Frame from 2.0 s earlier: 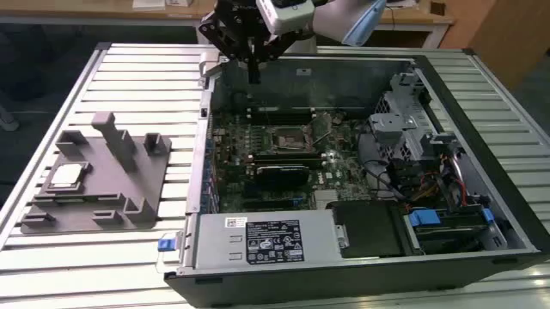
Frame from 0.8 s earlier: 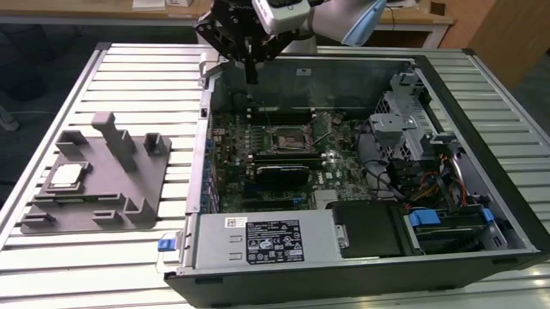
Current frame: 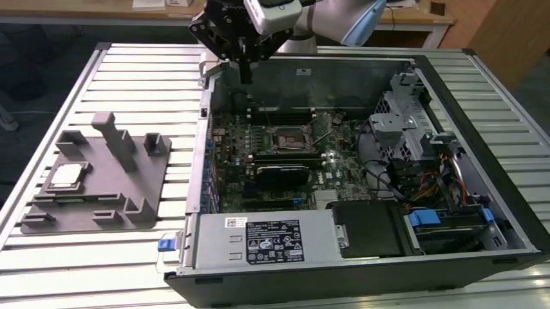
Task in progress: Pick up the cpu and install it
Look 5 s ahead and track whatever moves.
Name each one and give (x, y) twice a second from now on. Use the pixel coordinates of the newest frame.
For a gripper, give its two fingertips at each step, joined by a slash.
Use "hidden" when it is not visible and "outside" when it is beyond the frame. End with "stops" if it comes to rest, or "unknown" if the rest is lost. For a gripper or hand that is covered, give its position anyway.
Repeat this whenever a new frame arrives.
gripper: (244, 81)/(244, 81) (238, 81)/(238, 81) (231, 82)/(231, 82) (223, 82)/(222, 82) (214, 82)/(213, 82) (205, 82)/(205, 82) (199, 82)/(198, 82) (194, 83)/(194, 83) (190, 83)/(189, 83) (186, 83)/(186, 83) (183, 83)/(182, 83)

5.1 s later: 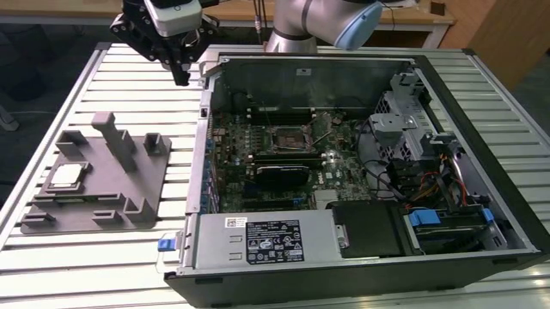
gripper: (182, 83)/(182, 83) (179, 83)/(179, 83) (177, 83)/(176, 83) (175, 83)/(175, 83) (173, 83)/(172, 83) (171, 83)/(171, 83) (169, 83)/(168, 83) (167, 83)/(167, 83) (165, 83)/(165, 83) stops

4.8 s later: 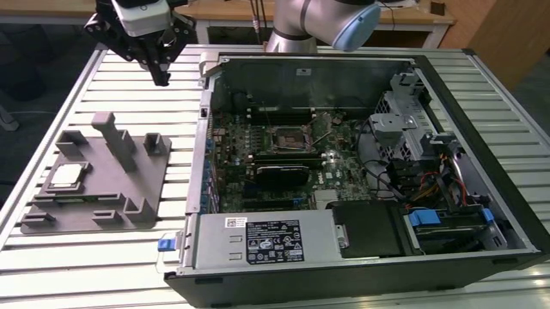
gripper: (162, 83)/(162, 83) (161, 83)/(160, 83) (159, 83)/(159, 83) (158, 83)/(157, 83) (156, 83)/(156, 83) (154, 83)/(154, 83) (151, 83)/(151, 83) (146, 84)/(145, 84) (139, 84)/(138, 84) (133, 84)/(132, 84) (127, 85)/(127, 85)

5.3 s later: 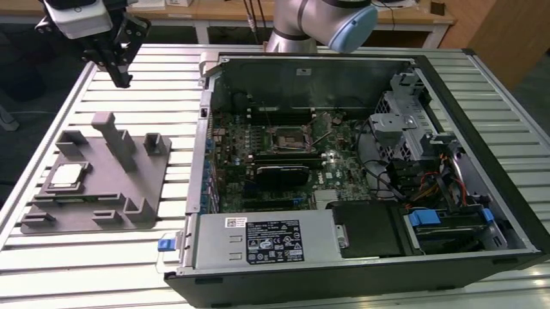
gripper: (123, 85)/(123, 85) (118, 85)/(118, 85) (113, 86)/(113, 86) (109, 87)/(109, 86) (106, 88)/(106, 88) (103, 89)/(102, 89) (98, 91)/(97, 91) (92, 93)/(92, 93) (88, 94)/(87, 94) (83, 96)/(83, 96) (78, 99)/(78, 99)

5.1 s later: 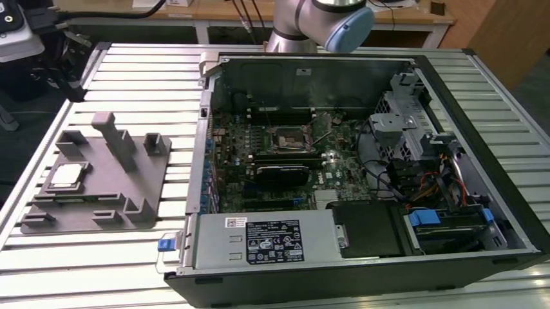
gripper: (78, 99)/(77, 99) (73, 102)/(73, 102) (70, 106)/(70, 106) (66, 109)/(66, 109) (62, 113)/(62, 113) (59, 116)/(58, 116) (57, 119)/(57, 119) (55, 122)/(55, 122) (52, 125)/(52, 125) (51, 128)/(51, 128) (49, 130)/(49, 130)

